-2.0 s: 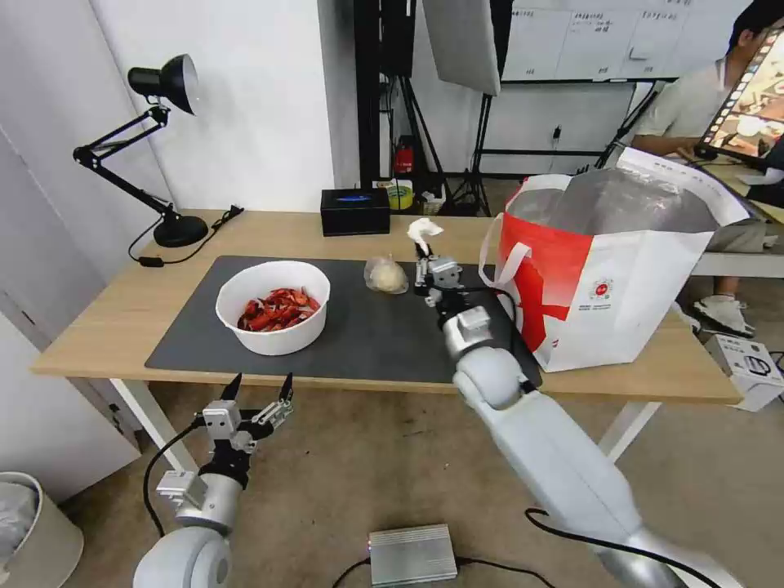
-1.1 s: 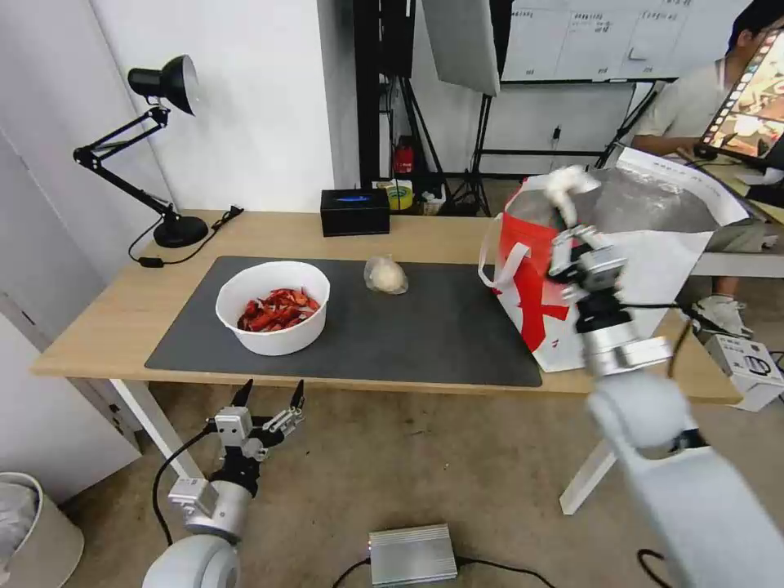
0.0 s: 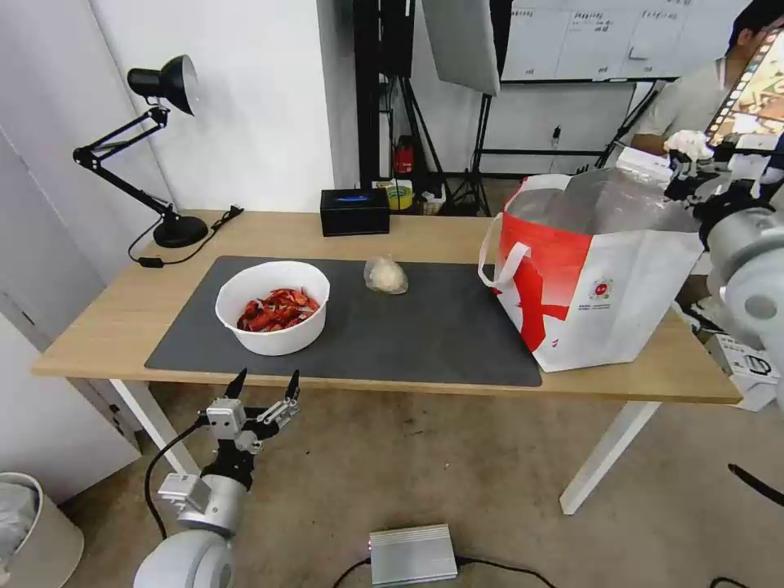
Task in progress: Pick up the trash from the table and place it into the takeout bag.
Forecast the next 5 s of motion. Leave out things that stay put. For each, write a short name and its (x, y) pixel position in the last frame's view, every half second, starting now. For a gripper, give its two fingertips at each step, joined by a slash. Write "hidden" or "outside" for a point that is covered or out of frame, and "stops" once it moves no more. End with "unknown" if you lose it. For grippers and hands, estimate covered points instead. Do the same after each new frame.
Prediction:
crumpled white tissue: (688, 146) (650, 175) (634, 195) hidden hidden hidden hidden hidden hidden hidden hidden
robot's left gripper: (243, 372)/(297, 372) (238, 373)/(292, 372) (235, 373)/(288, 371) (232, 373)/(286, 372) (231, 374)/(286, 372) (229, 376)/(284, 374) stops
robot's right gripper: (674, 152)/(674, 152) (631, 175)/(631, 175) (623, 201)/(623, 201) (627, 213)/(608, 205) (645, 206)/(597, 185) (646, 159)/(590, 150) (629, 171)/(561, 183) (586, 252)/(522, 267) (573, 318)/(512, 325) (565, 360)/(507, 359) (553, 369)/(494, 370)

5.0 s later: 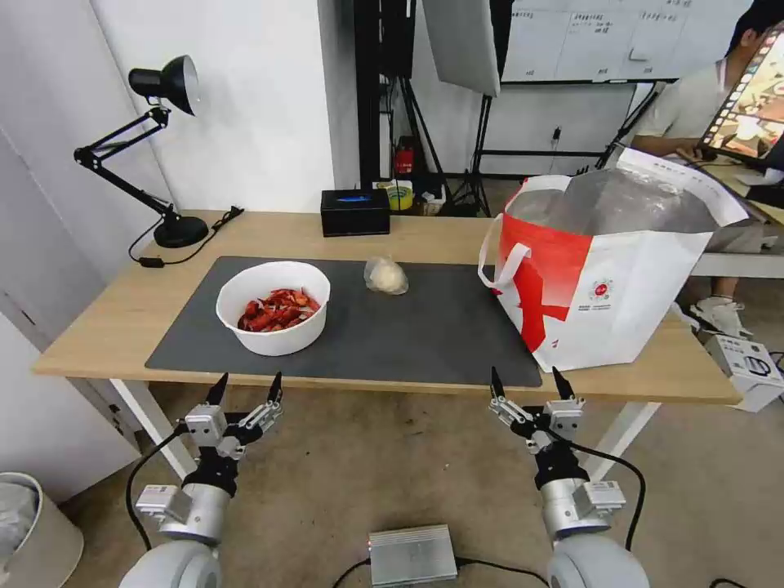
robot's left gripper: (224, 377)/(279, 374) (221, 375)/(277, 373) (214, 388)/(271, 384) (207, 392)/(265, 387) (210, 391)/(265, 385) (215, 388)/(267, 383) (219, 390)/(271, 385) (223, 393)/(275, 388) stops
robot's right gripper: (553, 369)/(494, 370) (542, 369)/(485, 370) (508, 330)/(456, 334) (491, 286)/(442, 289) (463, 235)/(418, 237) (432, 222)/(391, 223) (413, 235)/(373, 237) (408, 259)/(370, 260) (410, 270)/(373, 272) (407, 272)/(381, 273) (396, 273)/(391, 273)

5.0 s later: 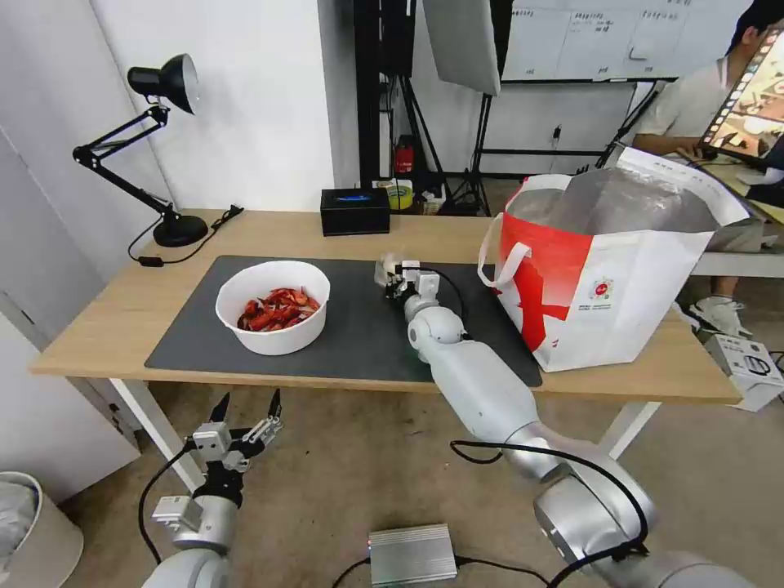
bun in clear plastic bag: (392, 271) (390, 245) (397, 208) (428, 197) (483, 211) (555, 175) (644, 146) (663, 154) (644, 178) (631, 192) hidden
robot's left gripper: (226, 397)/(278, 391) (219, 394)/(272, 388) (220, 392)/(272, 387) (217, 395)/(270, 390) (225, 398)/(278, 395) (231, 402)/(284, 399) (224, 401)/(278, 398) (222, 399)/(276, 395) (220, 394)/(274, 391) (213, 395)/(268, 391) (210, 396)/(265, 391)
robot's right gripper: (396, 273)/(391, 273) (389, 254)/(386, 254) (401, 210)/(398, 210) (435, 199)/(431, 200) (486, 213)/(482, 214) (558, 180)/(553, 181) (656, 140)/(651, 140) (663, 160)/(659, 159) (643, 181)/(640, 180) (648, 200)/(622, 192) (667, 202)/(612, 183)

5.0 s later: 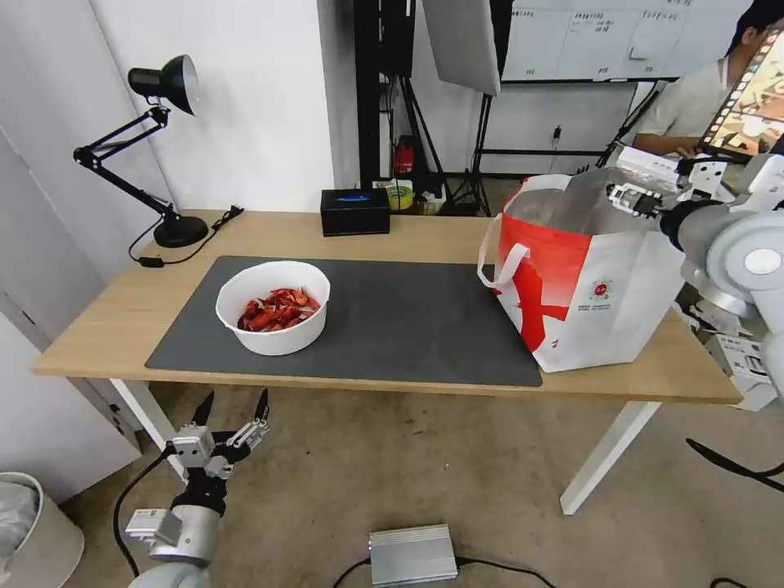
robot's left gripper: (210, 396)/(265, 391) (208, 395)/(264, 391) (211, 392)/(266, 387) (210, 387)/(266, 383) (204, 381)/(260, 376) (200, 378)/(257, 373) (196, 376)/(253, 371) (205, 360)/(260, 357) (158, 312)/(220, 311) (196, 298)/(247, 302) (208, 282)/(257, 283)
robot's right gripper: (667, 202)/(612, 183) (654, 153)/(592, 147) (594, 253)/(528, 265) (583, 325)/(521, 327) (561, 358)/(500, 361) (554, 363)/(492, 368) (553, 370)/(492, 375) stops

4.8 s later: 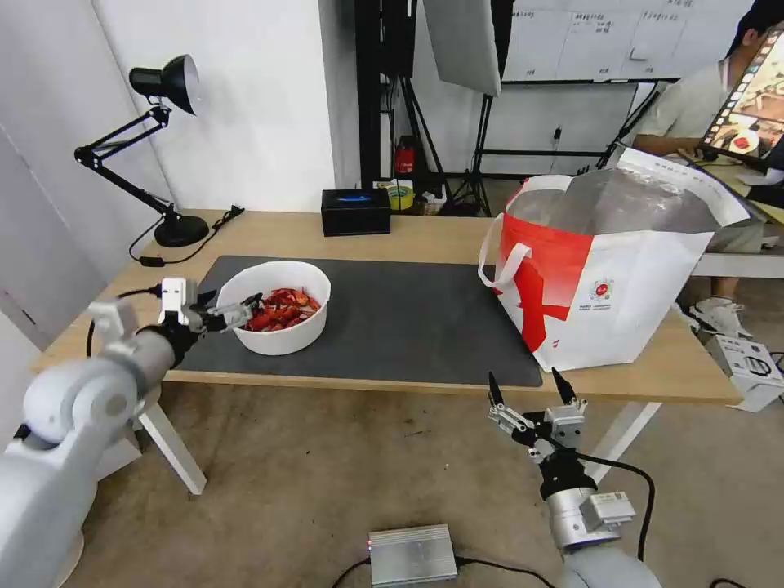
white bowl of crayfish shells: (273, 306) (273, 306) (273, 306) (273, 306) (274, 307) (280, 313) (289, 318) (303, 318) (322, 315) (369, 289) (413, 270)
robot's left gripper: (211, 291)/(260, 293) (209, 267)/(257, 266) (215, 278)/(261, 276) (215, 293)/(260, 292) (224, 297)/(261, 297) (239, 299)/(252, 300) (249, 300)/(250, 300) (263, 291)/(263, 291) (279, 285)/(280, 285) (326, 255)/(326, 254) (359, 232)/(359, 232)

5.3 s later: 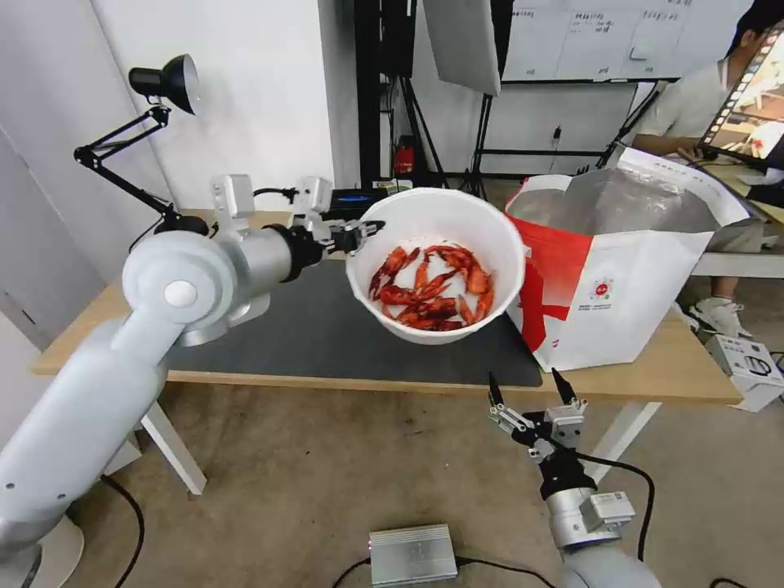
white bowl of crayfish shells: (436, 265) (502, 255) (556, 228) (610, 202) (651, 179) (674, 159) (619, 152) (604, 168) (593, 182) (587, 191) (581, 200)
robot's left gripper: (381, 221)/(381, 221) (446, 203)/(446, 203) (496, 173)/(496, 173) (542, 144)/(542, 144) (585, 136)/(586, 136) (596, 117)/(596, 117) (544, 117)/(545, 117) (534, 138)/(534, 138) (527, 154)/(527, 154) (519, 169)/(519, 169) (517, 173)/(517, 173)

